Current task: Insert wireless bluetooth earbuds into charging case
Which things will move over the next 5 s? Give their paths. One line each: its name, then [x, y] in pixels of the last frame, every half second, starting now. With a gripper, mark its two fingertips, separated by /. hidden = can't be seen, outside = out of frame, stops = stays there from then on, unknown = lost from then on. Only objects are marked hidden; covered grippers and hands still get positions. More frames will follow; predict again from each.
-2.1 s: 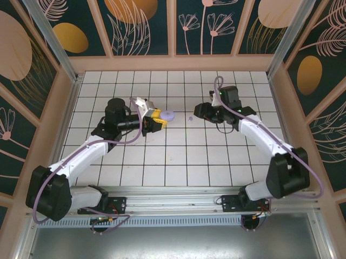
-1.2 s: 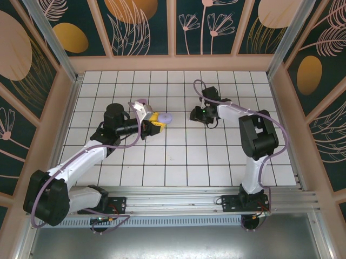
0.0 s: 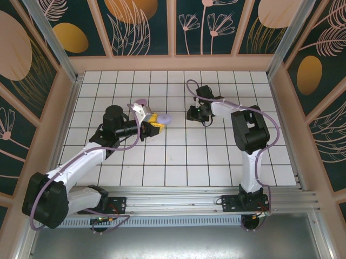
lavender charging case: [164, 119] [165, 117] [166, 114] [167, 112] [167, 112] [166, 111] [166, 112] hidden hidden hidden [166, 112]
robot's left gripper: [161, 119]/[163, 124] [161, 119]/[163, 124] [162, 115]/[164, 120] [164, 111]/[166, 116] stops
robot's right gripper: [188, 117]/[193, 118] [189, 117]/[191, 117] [185, 114]/[187, 114] [174, 119]/[177, 118] [170, 116]/[172, 115] [165, 109]/[167, 109] [164, 109]/[166, 108] [161, 111]/[164, 110] [159, 112]/[165, 109] [165, 107]/[171, 106] [168, 107]/[174, 106]

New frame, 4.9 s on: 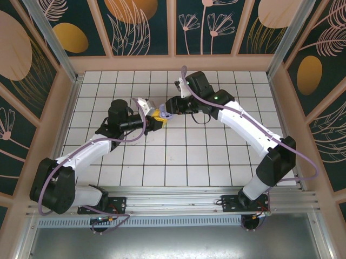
robot's right gripper: [166, 107]/[172, 106] [172, 106]/[179, 105] [187, 99]/[194, 99] [217, 110]/[221, 113] [216, 105]/[219, 108] [211, 104]/[214, 107] [211, 103]/[214, 106] [209, 104]/[211, 105] [204, 104]/[206, 105] [177, 116]/[179, 116] [170, 113]/[171, 113]

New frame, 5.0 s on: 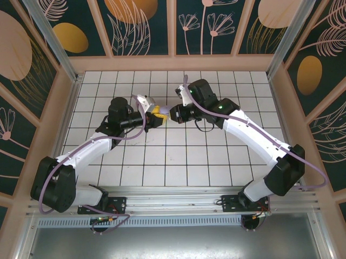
robot's left gripper: [164, 111]/[167, 115] [164, 111]/[167, 116] [164, 111]/[167, 116] [164, 112]/[166, 117] [164, 112]/[167, 117] [164, 111]/[167, 116] [164, 111]/[167, 116] [165, 110]/[167, 115] [166, 106]/[168, 111] [165, 107]/[168, 112] [157, 104]/[166, 118]
robot's right gripper: [170, 113]/[171, 113] [168, 106]/[169, 106] [170, 106]/[171, 105] [169, 108]/[171, 106] [167, 109]/[170, 107] [166, 109]/[170, 106] [174, 98]/[179, 95] [177, 96]/[183, 96] [168, 103]/[174, 105] [168, 103]/[169, 105] [170, 104]/[172, 106]

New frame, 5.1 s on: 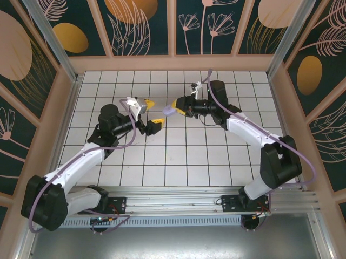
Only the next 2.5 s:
lavender charging case: [169, 111] [173, 122] [176, 134] stops
robot's left gripper: [154, 104]/[164, 118] [141, 108]/[156, 119] [139, 109]/[155, 119] [128, 105]/[147, 112] [97, 119]/[117, 117] [90, 126]/[110, 122]
robot's right gripper: [172, 105]/[173, 106] [173, 125]/[175, 127] [175, 131]/[180, 133] [184, 122]/[197, 124] [224, 107]/[243, 110] [239, 118]/[258, 122]

